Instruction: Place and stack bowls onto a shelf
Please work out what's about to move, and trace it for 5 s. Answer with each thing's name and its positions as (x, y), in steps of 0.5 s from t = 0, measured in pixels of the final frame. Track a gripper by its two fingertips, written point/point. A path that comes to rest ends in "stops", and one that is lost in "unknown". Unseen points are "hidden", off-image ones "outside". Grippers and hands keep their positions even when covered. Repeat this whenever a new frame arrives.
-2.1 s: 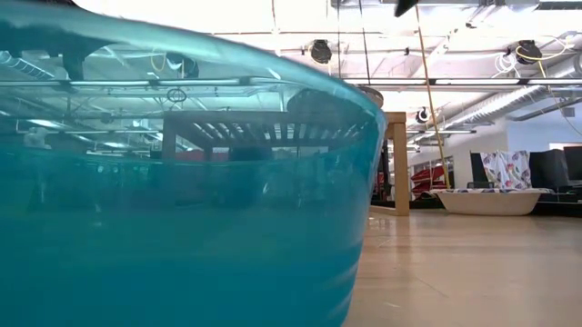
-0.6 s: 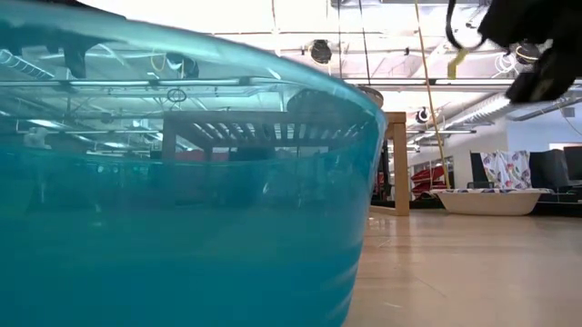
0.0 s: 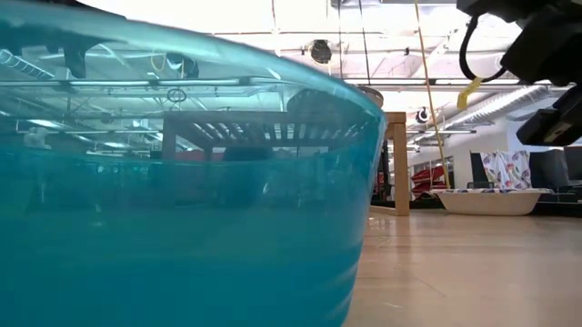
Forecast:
patterned paper bowl: hidden hidden hidden hidden hidden (511, 29) (412, 2) (346, 3) (324, 16) (327, 57) (341, 69)
robot's right gripper: outside outside outside outside outside (491, 38)/(491, 38) outside outside outside (341, 44)/(341, 44) (349, 57)/(349, 57)

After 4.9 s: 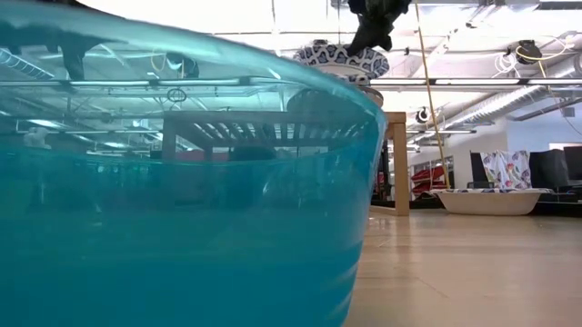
patterned paper bowl: (341, 67) (342, 77) (343, 86) (344, 94) stops
patterned paper bowl: (489, 201) (489, 201) (489, 201) (489, 201) (489, 201) (489, 201) (489, 201) (489, 201) (489, 201) (489, 201) (487, 179)
robot's right gripper: (348, 53)/(348, 53) (349, 83)/(349, 83) (344, 79)/(345, 81) (337, 72)/(339, 75) (391, 49)/(392, 50) (431, 36)/(434, 41) (475, 71)/(474, 77) (511, 134)/(506, 138) (511, 167)/(500, 170) (501, 188)/(491, 187) (505, 203)/(495, 201)

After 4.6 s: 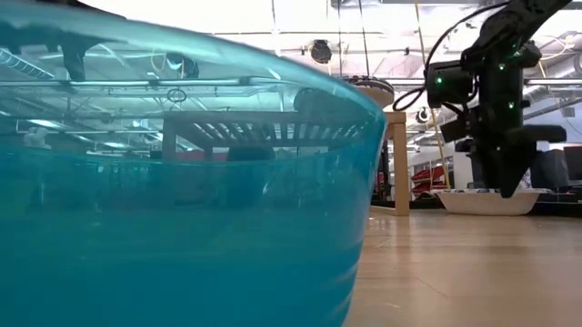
patterned paper bowl: (489, 201) (486, 173) (483, 146) (471, 112) (420, 59) (368, 55) (351, 68) (346, 74) (342, 85) (340, 92) (340, 92)
robot's left gripper: (127, 22)/(126, 19) (127, 22)/(126, 20) (127, 23)/(126, 20) (127, 23)/(126, 20) (127, 23)/(126, 20) (127, 23)/(126, 20) (127, 23)/(126, 20) (127, 23)/(126, 20) (127, 23)/(126, 20) (125, 17)/(124, 14) outside
robot's right gripper: (499, 193)/(489, 191) (503, 202)/(497, 201) (502, 182)/(501, 182) (480, 94)/(480, 94) (422, 47)/(422, 47) (381, 46)/(381, 46) (361, 66)/(361, 66) (358, 67)/(355, 67) (362, 70)/(355, 68) (367, 45)/(359, 43) outside

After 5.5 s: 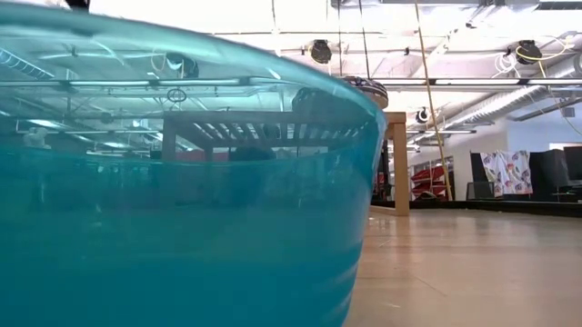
robot's left gripper: outside outside outside outside outside outside (167, 7)/outside (130, 71)/(124, 40) (130, 108)/(127, 83) (136, 109)/(136, 84) (141, 138)/(141, 111)

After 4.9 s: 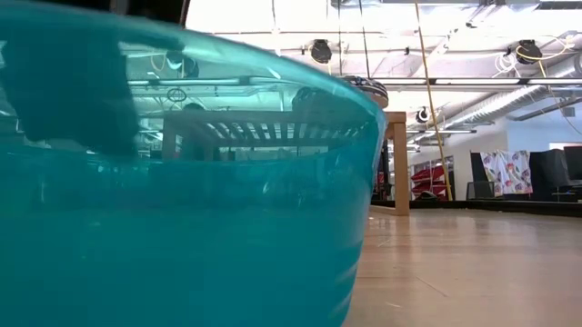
translucent teal bowl: (173, 182) (173, 177) (173, 172) (169, 123) (231, 73) (254, 13) (243, 56) (241, 91) (244, 105) stops
robot's left gripper: (134, 131)/(134, 104) (143, 164)/(144, 140) (145, 173)/(148, 149) (147, 165)/(148, 161) (204, 102)/(205, 100) (223, 21)/(224, 21) (224, 56)/(224, 56) (219, 88)/(219, 88) (225, 109)/(226, 109) (229, 108)/(232, 108) (235, 90)/(238, 89)

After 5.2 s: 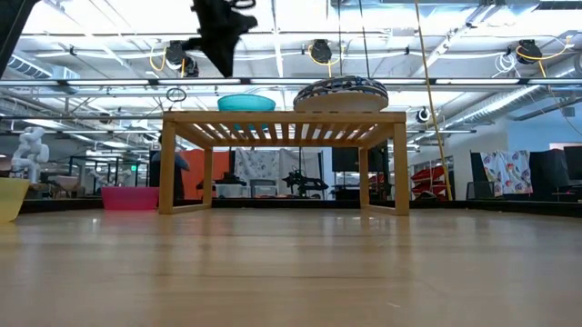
robot's left gripper: (227, 74)/(230, 73) (213, 7)/(214, 7) outside outside outside (20, 38)/(20, 37) outside outside outside outside outside

